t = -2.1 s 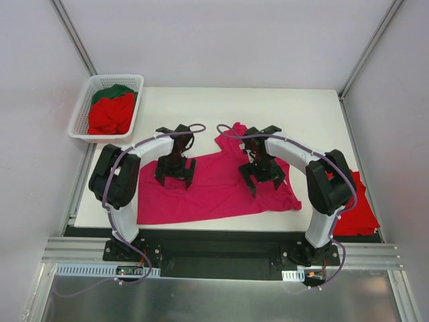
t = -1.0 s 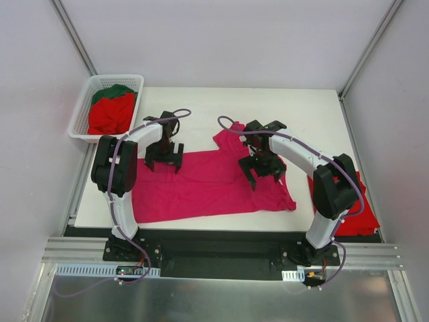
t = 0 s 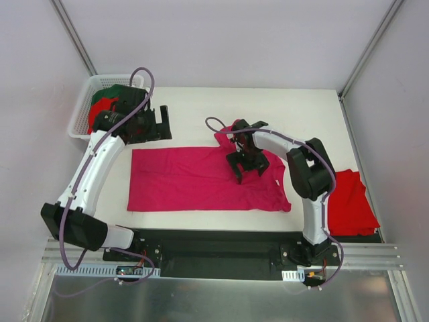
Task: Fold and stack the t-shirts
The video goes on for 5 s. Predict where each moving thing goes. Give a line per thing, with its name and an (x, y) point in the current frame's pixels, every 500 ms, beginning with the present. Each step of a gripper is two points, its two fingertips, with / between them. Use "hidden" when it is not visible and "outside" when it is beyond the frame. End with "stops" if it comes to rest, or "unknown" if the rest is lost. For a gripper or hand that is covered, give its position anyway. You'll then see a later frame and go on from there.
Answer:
pink t-shirt: (212, 176) (219, 182) (227, 186) (228, 186) (228, 187) (228, 188) (227, 190) stops
robot's left gripper: (145, 140)/(171, 137) (146, 145)/(171, 141) (148, 144)/(173, 141) (150, 144)/(174, 141) (150, 144)/(175, 141) (151, 144)/(175, 141) (151, 142)/(176, 139) (149, 144)/(173, 140) (142, 159)/(166, 154) (155, 176)/(176, 171) (160, 181)/(180, 175)
robot's right gripper: (240, 182)/(259, 175) (249, 193)/(268, 185) (259, 196)/(278, 187) (242, 176)/(263, 169) (213, 194)/(229, 183) (217, 196)/(231, 182) (216, 212)/(227, 195) (217, 210)/(230, 193) (216, 193)/(230, 176) (249, 180)/(269, 168) (258, 181)/(278, 171)

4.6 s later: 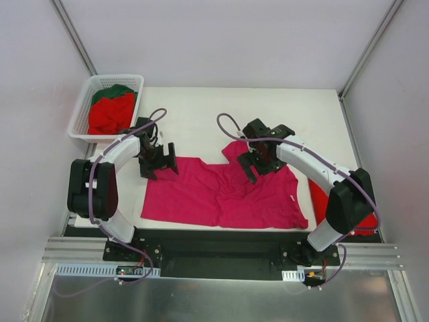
robot's left gripper: (157, 179)/(178, 173) (159, 181)/(180, 176) (150, 183)/(172, 179) (145, 189)/(167, 186) (149, 146)/(172, 140) (153, 159)/(175, 153) (154, 163)/(176, 156) stops
robot's right gripper: (254, 183)/(274, 172) (258, 181)/(279, 171) (260, 180)/(280, 171) (259, 175)/(280, 166) (243, 147)/(264, 141) (239, 141)/(251, 139) (243, 137)/(252, 136) (247, 130)/(256, 129) (246, 131)/(253, 130) (247, 133)/(249, 133) (246, 132)/(246, 132)

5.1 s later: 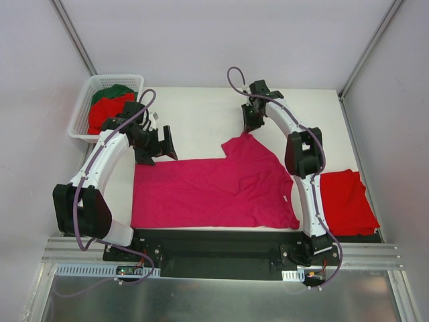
robot's left gripper: (155, 164)/(177, 158) (155, 164)/(177, 159) (155, 164)/(176, 159) (155, 165)/(176, 159) (155, 165)/(176, 160) (155, 165)/(176, 160) (156, 165)/(177, 160) (156, 165)/(177, 159) (156, 167)/(177, 161) (155, 170)/(176, 164) (150, 171)/(172, 166)
robot's right gripper: (245, 131)/(247, 131) (236, 131)/(254, 130) (239, 132)/(251, 131) (241, 132)/(248, 132) (242, 134)/(249, 134) (244, 135)/(246, 135) (244, 135)/(244, 135) (245, 125)/(246, 125) (247, 145)/(247, 145) (245, 159)/(245, 159) (245, 171)/(245, 171)

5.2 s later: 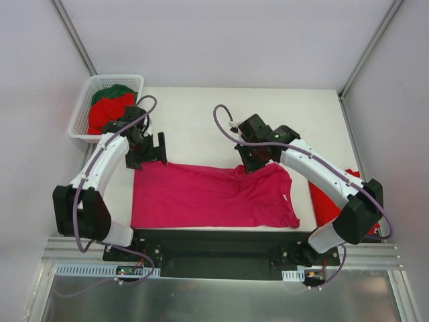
robot's left gripper: (142, 169)/(166, 165) (117, 170)/(141, 163) (123, 166)/(145, 160) (128, 163)/(144, 159) (134, 164)/(146, 162) (132, 164)/(144, 161) (133, 163)/(140, 162) (137, 162)/(138, 162) (137, 164)/(137, 163) (133, 160)/(133, 160) (131, 163)/(132, 163)
robot's right gripper: (247, 171)/(247, 171) (249, 171)/(249, 171) (249, 171)/(249, 171) (251, 168)/(251, 168) (251, 165)/(251, 165) (250, 166)/(250, 166) (250, 165)/(250, 165) (251, 165)/(251, 165) (253, 163)/(253, 163) (260, 156)/(260, 156) (265, 148)/(265, 148)

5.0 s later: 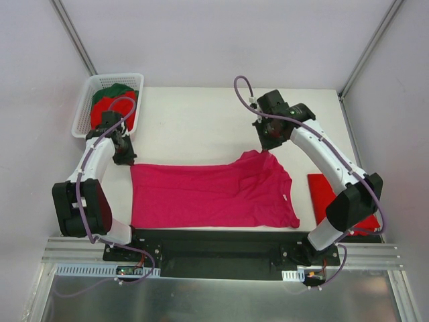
pink t-shirt: (215, 193) (213, 189) (211, 184) (210, 180) (209, 178) (208, 177) (208, 186) (208, 190) stops
robot's left gripper: (131, 164)/(132, 163) (128, 150)/(128, 150) (128, 152)/(128, 151) (125, 147)/(126, 147) (125, 144)/(126, 144) (125, 144)/(126, 143) (128, 156)/(128, 156) (129, 168)/(129, 168) (118, 177)/(141, 171) (121, 174)/(145, 168) (127, 177)/(151, 173)
robot's right gripper: (266, 149)/(266, 149) (265, 139)/(265, 139) (264, 131)/(264, 131) (264, 125)/(264, 125) (264, 124)/(264, 124) (261, 125)/(261, 125) (261, 151)/(261, 151) (264, 169)/(264, 169) (260, 181)/(273, 176) (250, 174)/(272, 166) (235, 181)/(251, 172)

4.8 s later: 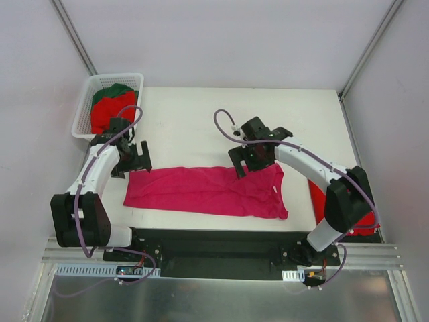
robot's right gripper: (239, 177)/(258, 169) (235, 183)/(248, 175) (239, 179)/(240, 179) (236, 193)/(236, 193) (226, 219)/(242, 204) (251, 198)/(258, 193) (250, 197)/(254, 194) (258, 208)/(262, 205) (251, 216)/(261, 209) (238, 203)/(257, 192) (251, 201)/(257, 198)

